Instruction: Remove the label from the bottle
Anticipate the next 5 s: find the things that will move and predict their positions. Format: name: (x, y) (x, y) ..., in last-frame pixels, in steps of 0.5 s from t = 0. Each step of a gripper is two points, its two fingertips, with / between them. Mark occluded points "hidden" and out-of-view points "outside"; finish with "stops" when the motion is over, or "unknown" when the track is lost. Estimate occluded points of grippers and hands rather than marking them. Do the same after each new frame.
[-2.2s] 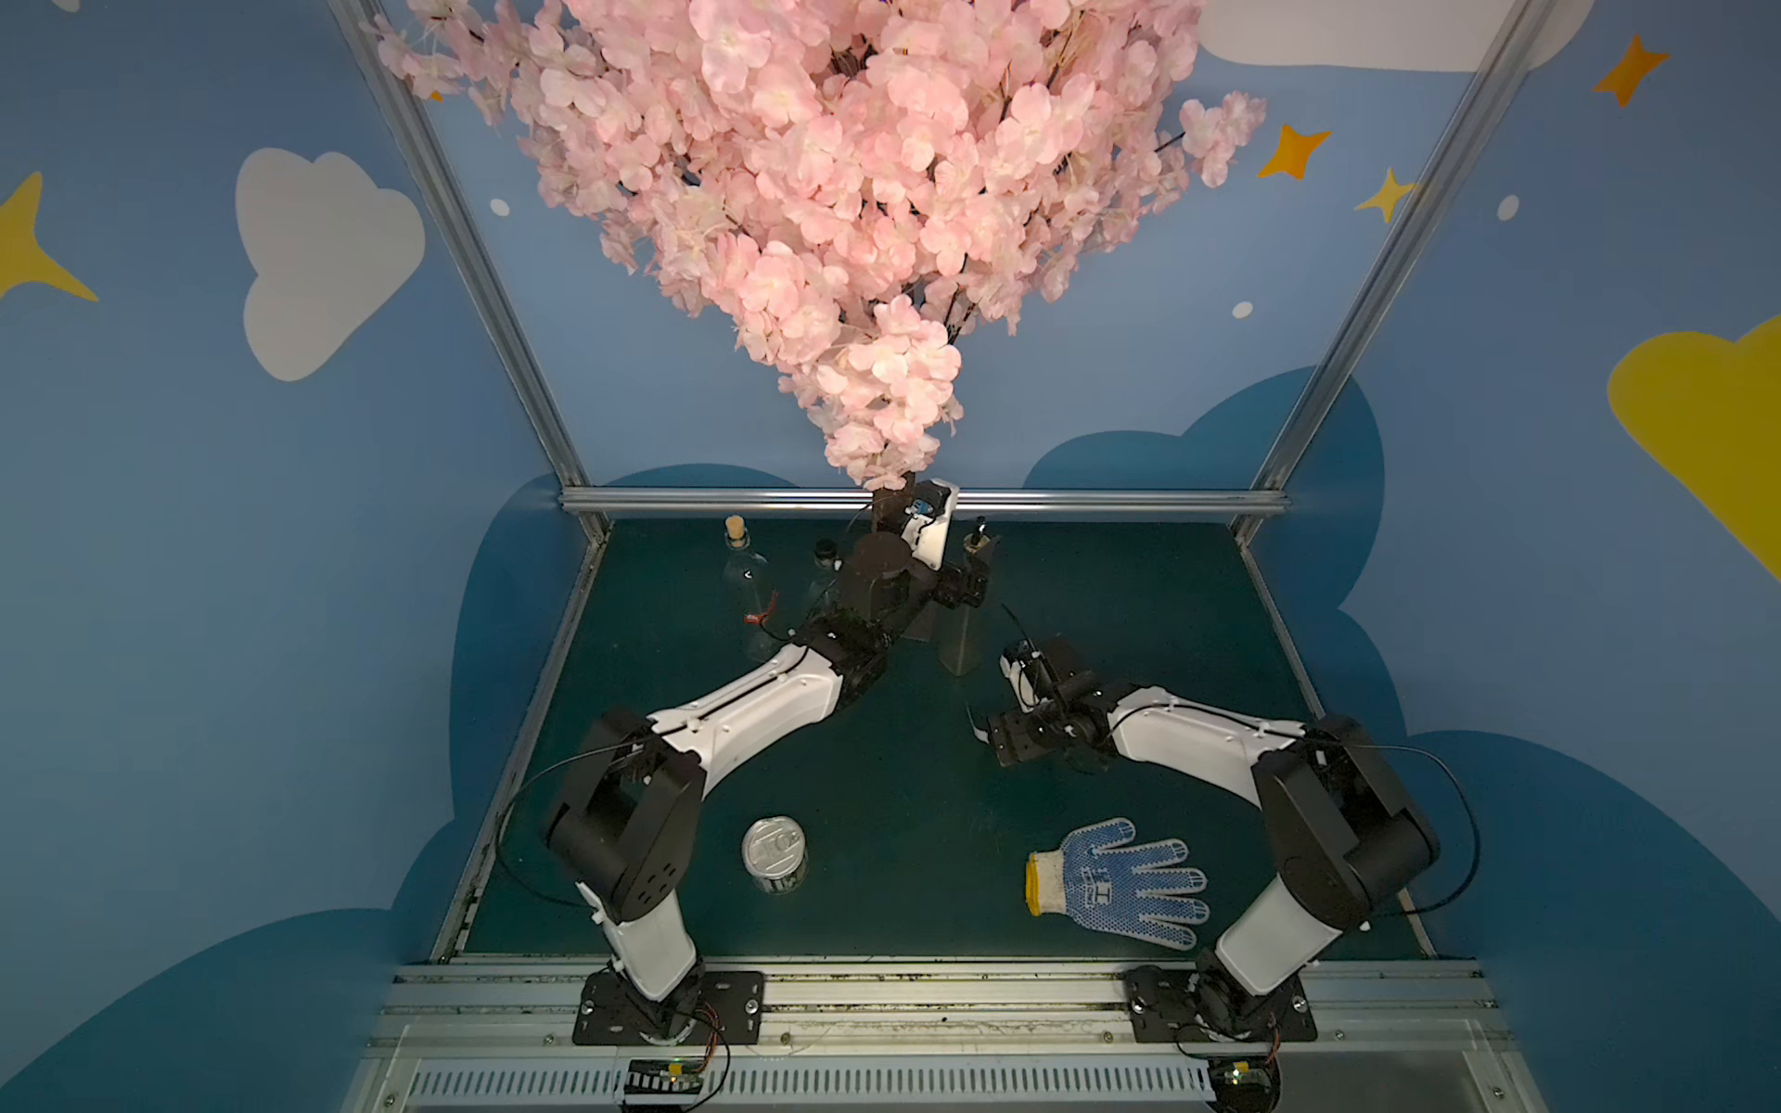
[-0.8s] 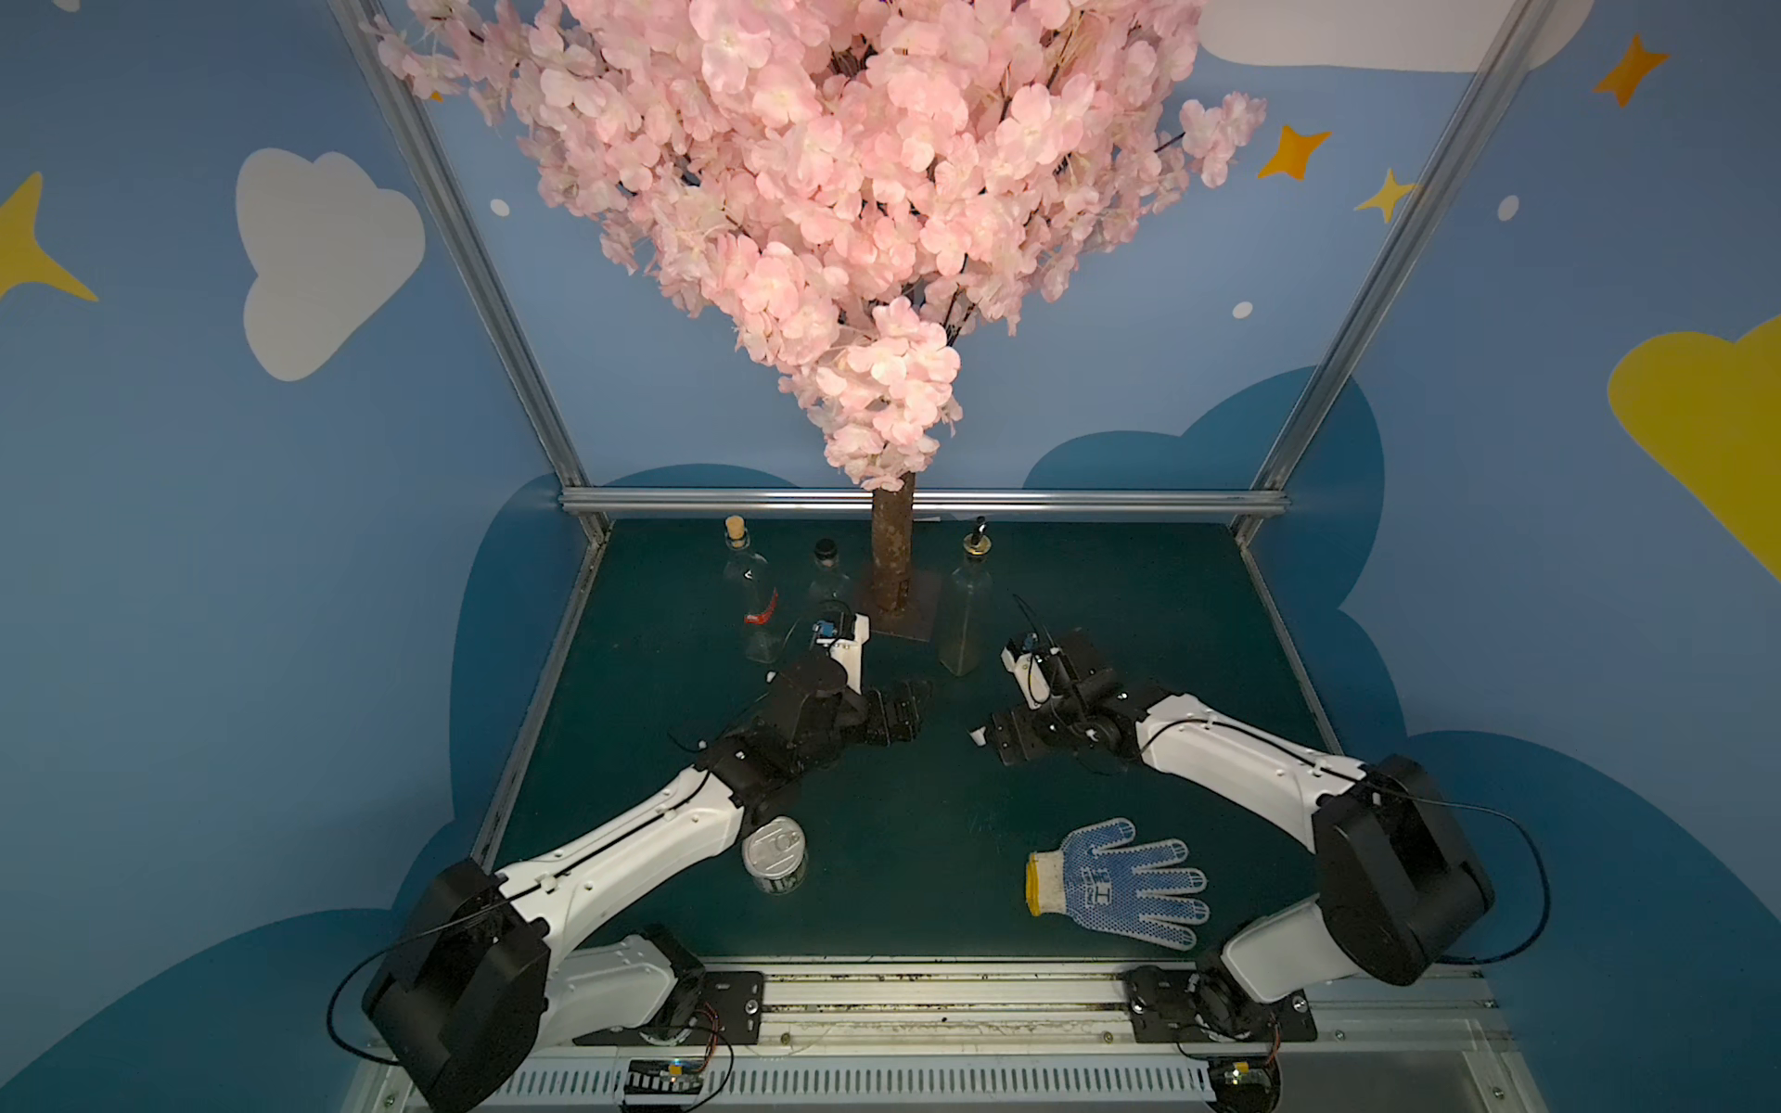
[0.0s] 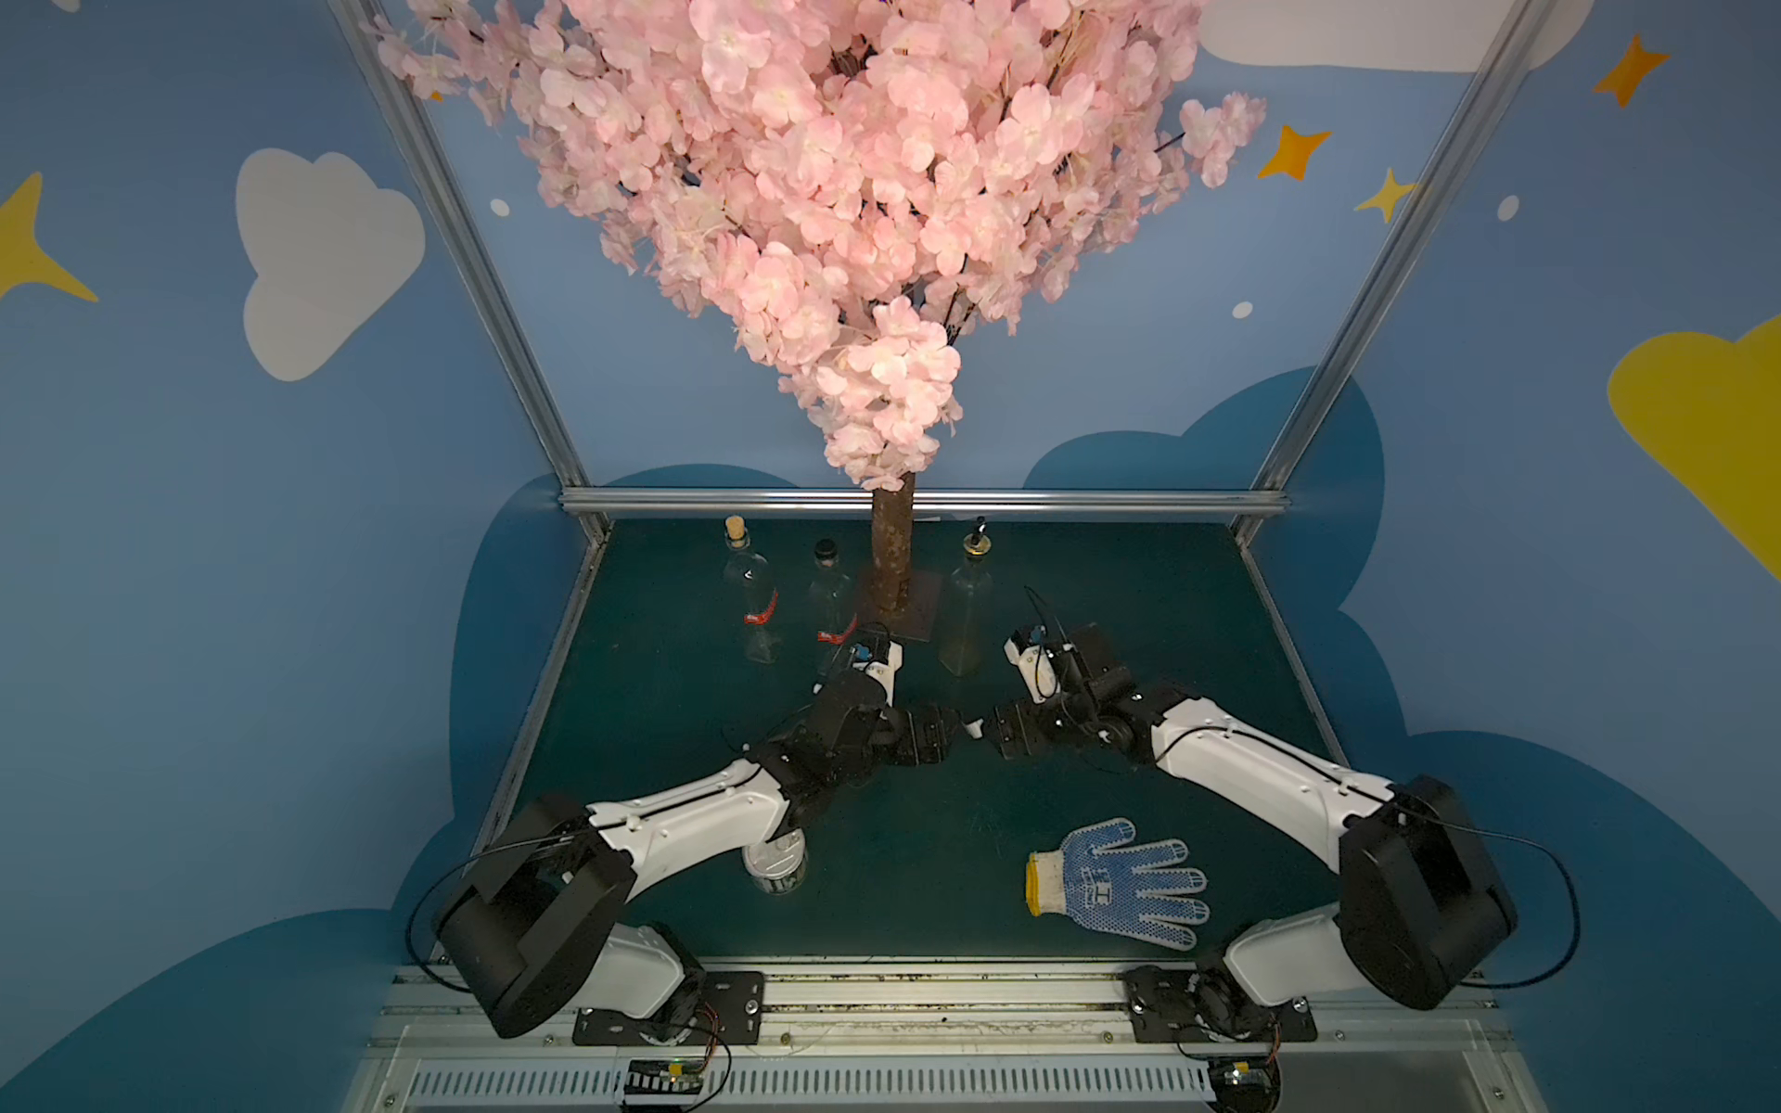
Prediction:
orange label: (974, 729) (971, 718) (969, 718) (974, 718) (977, 718) hidden hidden (918, 735) stops
left gripper: (954, 715)/(954, 751) (964, 718)/(959, 752) (972, 718)/(967, 743) (977, 721)/(974, 729) (980, 721)/(977, 729) (966, 710)/(963, 746) (941, 694)/(938, 730) (887, 622)/(884, 658) (880, 577)/(878, 610) (867, 565)/(864, 592) (860, 568)/(857, 588)

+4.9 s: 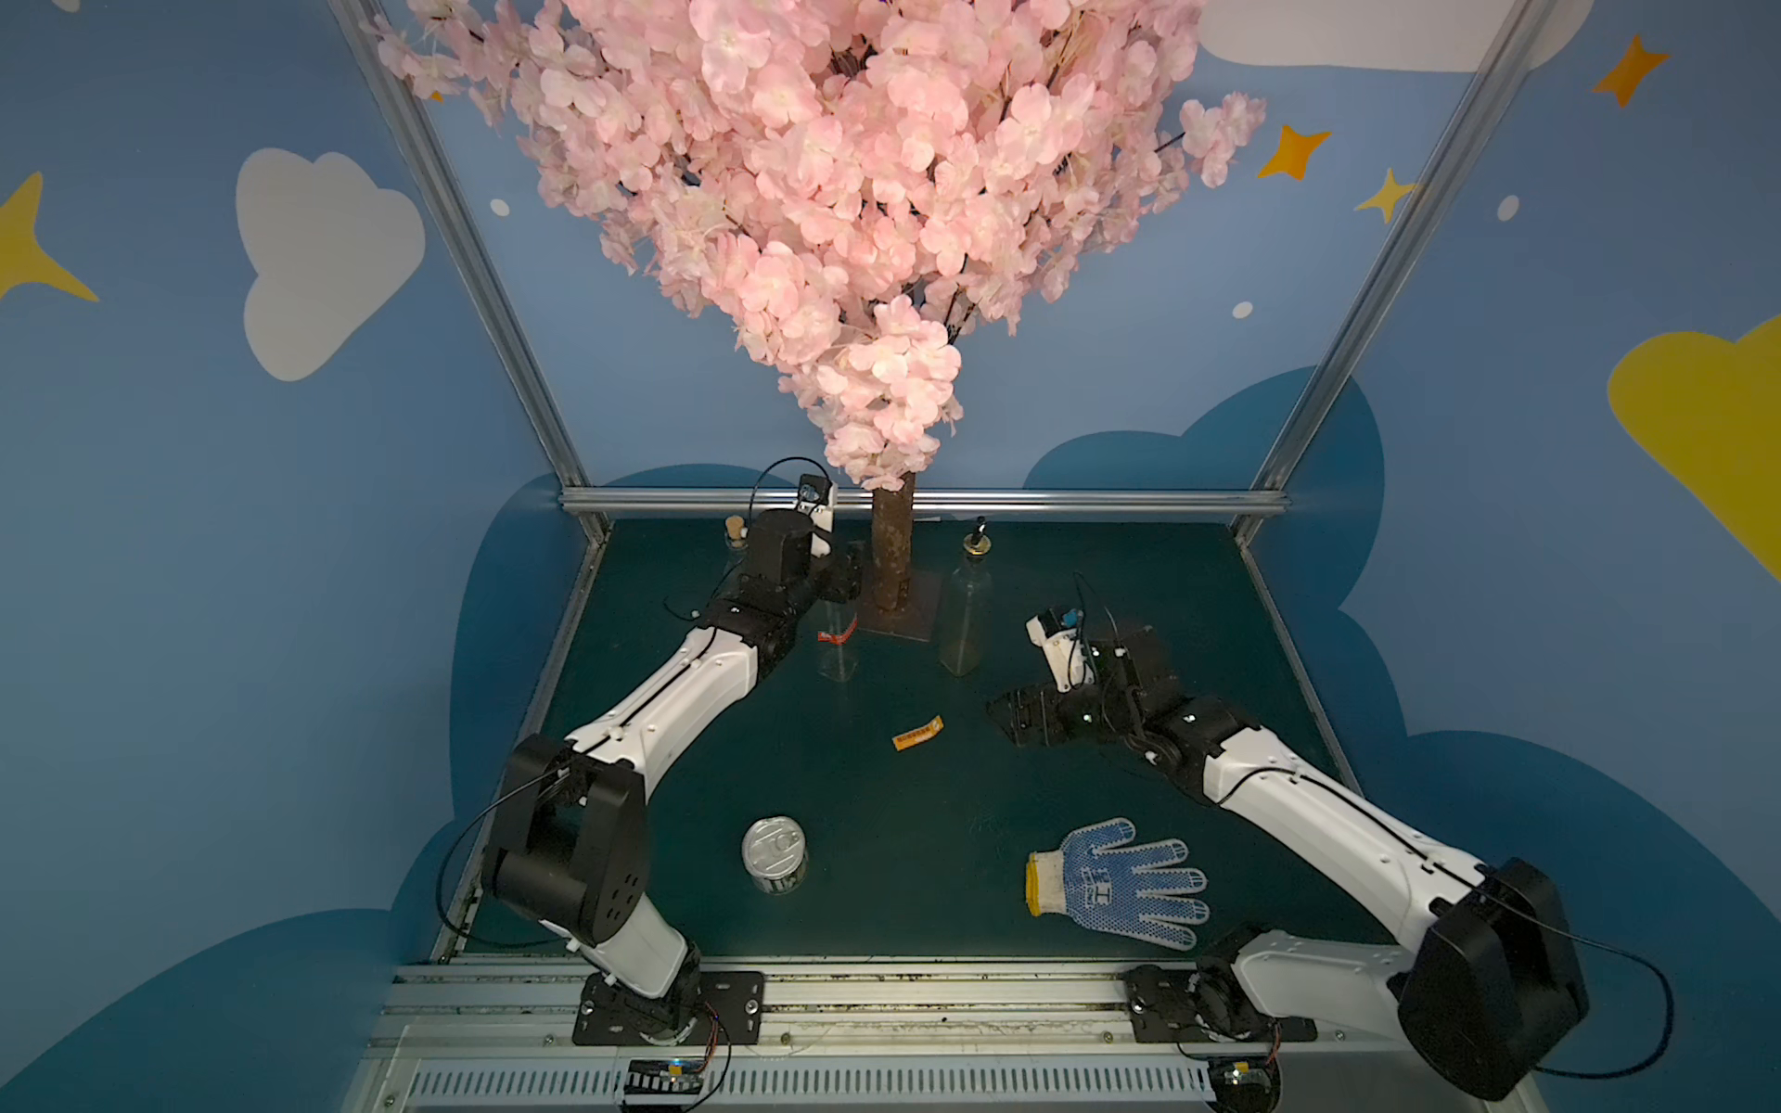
clear bottle with black cap: (832, 612) (841, 620) (850, 638) (864, 672) (881, 720) (894, 743) (898, 745) (899, 746) (901, 765) stops
red label: (838, 634) (845, 641) (853, 657) (866, 687) (883, 734) (895, 761) (901, 765) (902, 765) (904, 780) stops
left gripper: (860, 568)/(857, 587) (861, 572)/(857, 592) (866, 584)/(859, 604) (875, 612)/(862, 629) (880, 653)/(865, 670) (885, 677)/(869, 694) (887, 681)/(871, 698) (885, 682)/(869, 698) (892, 699)/(878, 715) stops
right gripper: (982, 704)/(988, 735) (982, 706)/(988, 736) (982, 708)/(988, 739) (965, 726)/(976, 755) (942, 740)/(955, 770) (905, 751)/(922, 780) (885, 741)/(904, 772) (880, 738)/(902, 768) (882, 754)/(902, 778) stops

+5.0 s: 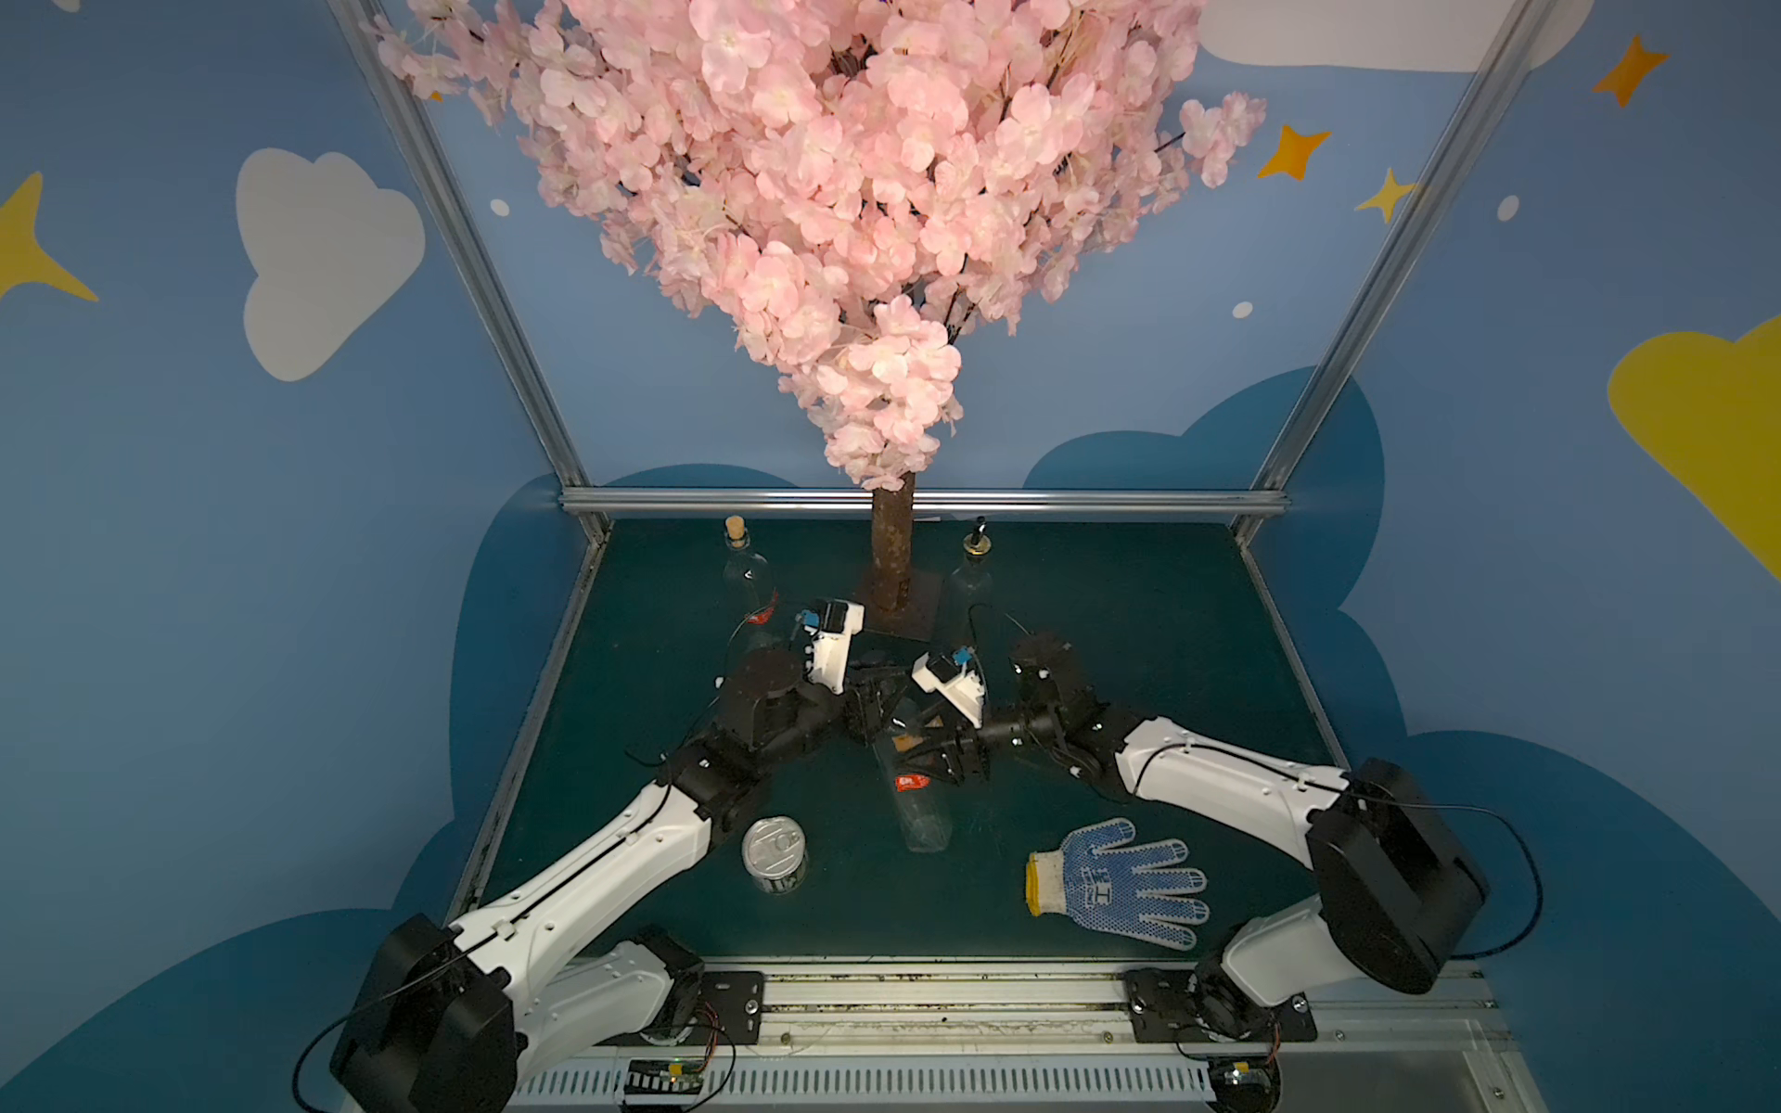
clear bottle with black cap: (907, 774) (904, 765) (907, 743) (910, 726) (913, 721) (919, 712) (924, 715) (923, 724) (917, 738) (912, 753) (907, 766)
red label: (913, 782) (910, 771) (916, 746) (921, 737) (927, 732) (934, 732) (941, 734) (940, 739) (935, 745) (930, 752) (926, 758)
left gripper: (893, 698)/(879, 715) (893, 687)/(879, 704) (882, 668)/(868, 684) (882, 659)/(868, 676) (882, 654)/(868, 671) (889, 651)/(875, 668) (896, 653)/(882, 670) (896, 659)/(882, 675) (896, 668)/(881, 683) (896, 677)/(880, 692) (897, 685)/(880, 699)
right gripper: (893, 751)/(910, 776) (893, 737)/(916, 768) (913, 785)/(932, 810) (924, 771)/(938, 799) (930, 765)/(943, 793) (932, 762)/(945, 791) (940, 764)/(954, 794) (937, 767)/(953, 794) (930, 761)/(946, 786) (924, 756)/(938, 777) (917, 753)/(931, 772)

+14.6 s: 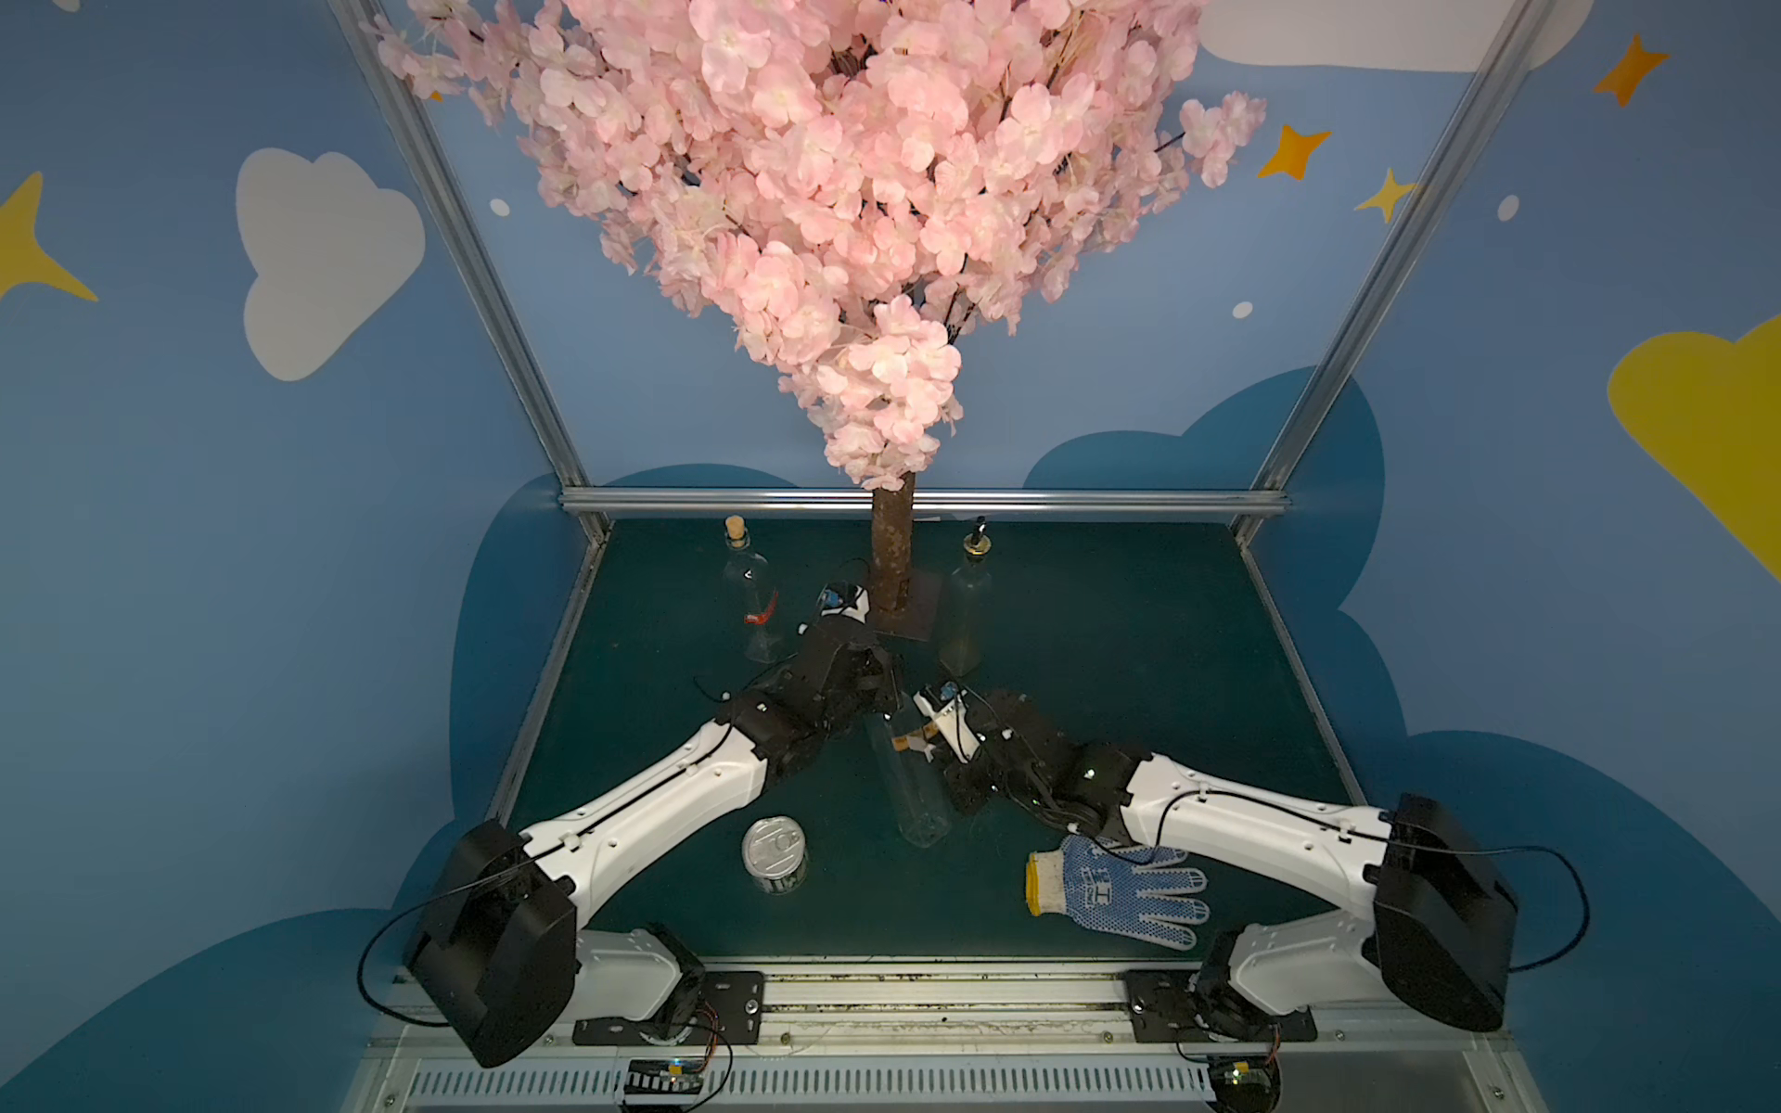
left gripper: (893, 684)/(877, 698) (894, 686)/(879, 701) (895, 687)/(881, 703) (897, 689)/(884, 706) (901, 695)/(887, 711) (904, 697)/(890, 713) (908, 698)/(894, 714) (911, 699)/(897, 716) stops

